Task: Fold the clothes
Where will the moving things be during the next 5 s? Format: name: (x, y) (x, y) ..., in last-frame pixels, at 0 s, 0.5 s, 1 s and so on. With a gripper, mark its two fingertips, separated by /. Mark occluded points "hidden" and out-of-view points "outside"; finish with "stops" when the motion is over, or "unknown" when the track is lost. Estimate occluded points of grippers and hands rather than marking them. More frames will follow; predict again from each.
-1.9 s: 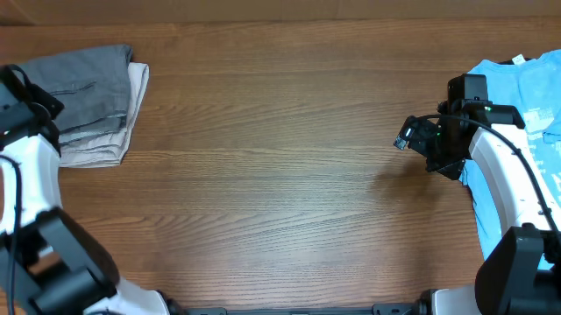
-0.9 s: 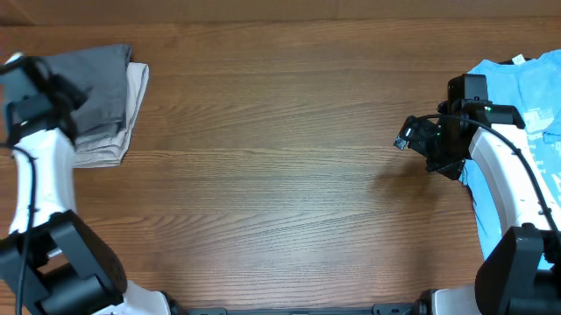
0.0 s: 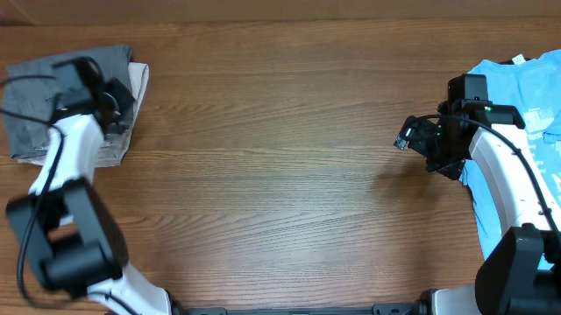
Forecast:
robot's left gripper: (115, 94)/(116, 94) (60, 116)/(61, 116) (67, 146)/(67, 146) (160, 115)/(160, 114) (191, 122)/(230, 113) stops
robot's right gripper: (395, 144)/(431, 166) (395, 144)/(431, 166) (395, 144)/(431, 166) (395, 144)/(431, 166) (395, 144)/(431, 166) (395, 144)/(431, 166) (395, 144)/(431, 166) (395, 144)/(431, 166) (417, 126)/(457, 148) (463, 155)/(515, 172) (479, 229)/(536, 234)

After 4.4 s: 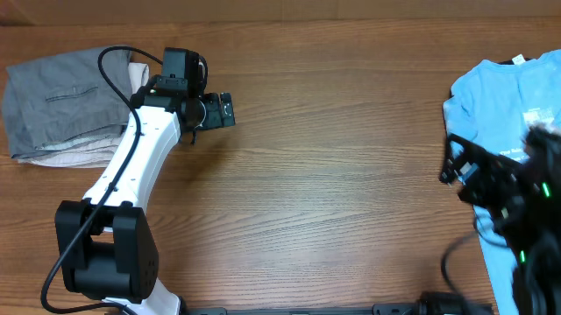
robot's right gripper: (449, 141)/(497, 160) (479, 218)/(535, 226) (455, 214)/(506, 220) (421, 184)/(466, 184) (407, 173)/(449, 169) (400, 175)/(440, 172) (387, 183)/(431, 174) stops

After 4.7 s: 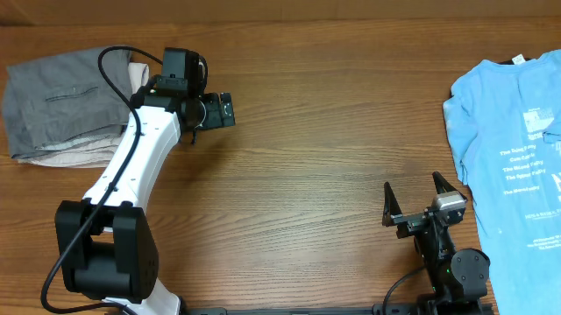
robot's left gripper: (188, 121)/(228, 113) (182, 111)/(224, 103) (152, 91)/(203, 82) (109, 114)/(171, 110) (115, 194)/(173, 195) (139, 185)/(189, 187) (159, 180)/(202, 180) (157, 186)/(202, 187) stops

